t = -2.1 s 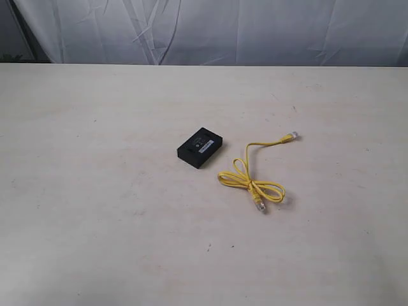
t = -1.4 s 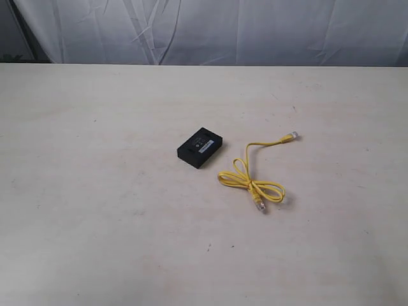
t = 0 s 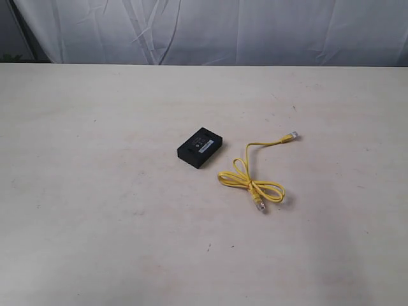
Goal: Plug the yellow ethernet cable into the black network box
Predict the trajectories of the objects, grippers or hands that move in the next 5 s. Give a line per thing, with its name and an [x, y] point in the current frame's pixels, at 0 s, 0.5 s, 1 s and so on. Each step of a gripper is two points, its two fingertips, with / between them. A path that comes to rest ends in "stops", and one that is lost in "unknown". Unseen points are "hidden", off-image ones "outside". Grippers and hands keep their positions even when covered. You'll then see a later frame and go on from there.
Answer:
yellow ethernet cable: [255, 177] [255, 177] [255, 177] [255, 177] [255, 177] [255, 177] [260, 179] [274, 184] [310, 196] [329, 205] [321, 210]
robot's right gripper: outside [387, 74]/[387, 74] [327, 103]/[327, 103] [285, 120]/[298, 121] [242, 137]/[272, 143] [233, 144]/[262, 148] [239, 154]/[258, 156] [259, 154]/[262, 154] [283, 160]/[284, 158] [297, 216]/[297, 213] [296, 225]/[294, 212]

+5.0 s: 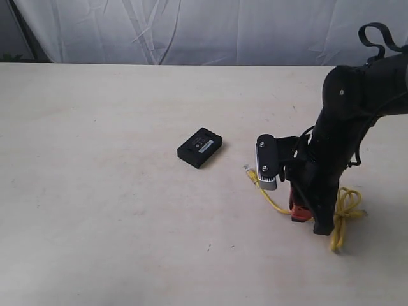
yellow ethernet cable: [321, 210] [320, 210] [320, 210] [320, 210] [320, 210] [321, 206] [323, 197] [325, 187] [332, 185] stops
robot's left gripper: outside outside outside outside outside outside outside outside outside [91, 115]/[91, 115] [175, 101]/[175, 102]
robot's right gripper: [296, 225]/[294, 212] [260, 165]/[280, 144] [253, 180]/[276, 164] [244, 190]/[266, 174] [244, 194]/[264, 180] [252, 187]/[257, 183] [254, 180]/[257, 175] [254, 179]/[256, 174] [268, 178]/[270, 173] [262, 179]/[265, 175] [262, 179]/[264, 175]

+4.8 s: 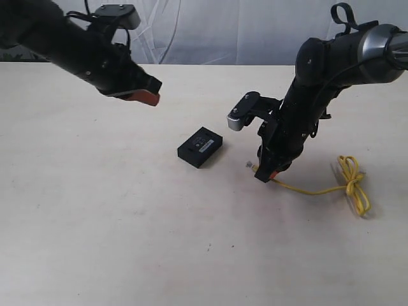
black network box: [200, 148] [200, 148] [200, 148] [199, 148] [197, 149] [195, 151] [193, 153] [197, 162] [198, 165] stops
robot's left gripper: [159, 103]/[159, 103] [197, 104]/[198, 104] [218, 117]/[219, 118] [214, 132]/[214, 132] [206, 134]/[206, 134] [209, 112]/[209, 112] [197, 132]/[197, 132] [187, 143]/[187, 143] [205, 130]/[205, 130] [195, 149]/[195, 150] [185, 151]/[185, 151]

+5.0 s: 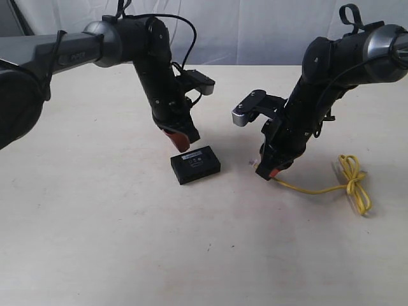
yellow ethernet cable: [333, 183] [323, 192] [298, 207] [292, 206] [287, 205] [289, 205] [290, 205] [289, 203] [290, 202] [290, 202] [295, 198]
robot's left gripper: [185, 151]/[185, 151] [167, 133]/[167, 133] [184, 144]/[184, 144] [188, 152]/[188, 152] [182, 145]/[182, 145] [191, 153]/[191, 153] stops
robot's right gripper: [263, 178]/[266, 174] [254, 189]/[257, 186] [229, 193]/[234, 190] [223, 194]/[229, 191] [212, 189]/[218, 186] [217, 195]/[222, 192] [220, 192]/[225, 189] [216, 187]/[221, 185] [218, 186]/[223, 183] [216, 190]/[221, 186] [221, 197]/[224, 192]

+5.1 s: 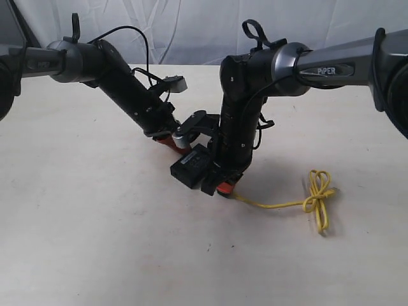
yellow ethernet cable: [296, 198] [295, 195] [296, 192] [296, 190] [294, 189] [290, 188] [286, 188] [286, 189] [284, 190] [279, 190] [279, 189]
robot's left gripper: [190, 154]/[190, 154] [183, 154]/[183, 154] [180, 152]/[180, 152] [182, 151]/[182, 151] [190, 153]/[190, 153] [191, 154]/[191, 154] [191, 154]/[191, 154] [188, 155]/[188, 155] [181, 156]/[181, 156] stops
robot's right gripper: [220, 197]/[224, 192] [220, 190]/[223, 186] [222, 187]/[225, 183] [222, 190]/[225, 186] [216, 188]/[219, 183] [218, 187]/[222, 183] [213, 187]/[217, 183] [217, 188]/[221, 184] [211, 193]/[215, 190] [206, 187]/[210, 184] [206, 184]/[210, 180]

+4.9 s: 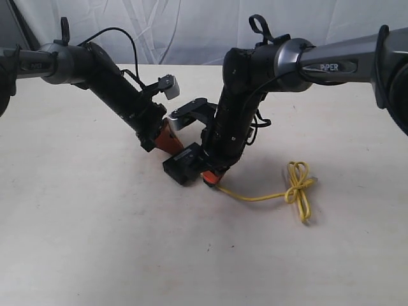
black network box: [186, 163] [189, 157] [189, 155] [186, 156] [186, 160] [189, 164] stops
yellow ethernet cable: [279, 190] [281, 183] [281, 177] [279, 173] [279, 167] stops
robot's left gripper: [181, 156]/[181, 156] [181, 156]/[181, 156] [182, 156]/[182, 156] [182, 154]/[182, 154] [164, 141]/[164, 141] [134, 112]/[134, 112] [118, 95]/[118, 95] [72, 70]/[72, 70] [29, 80]/[29, 80] outside/[0, 93] outside
robot's right gripper: [206, 185]/[211, 182] [208, 175]/[213, 172] [215, 181]/[219, 177] [210, 174]/[214, 170] [210, 165]/[212, 161] [215, 174]/[217, 169] [216, 173]/[225, 150] [269, 105]/[270, 105] [358, 101]/[358, 101] outside outside

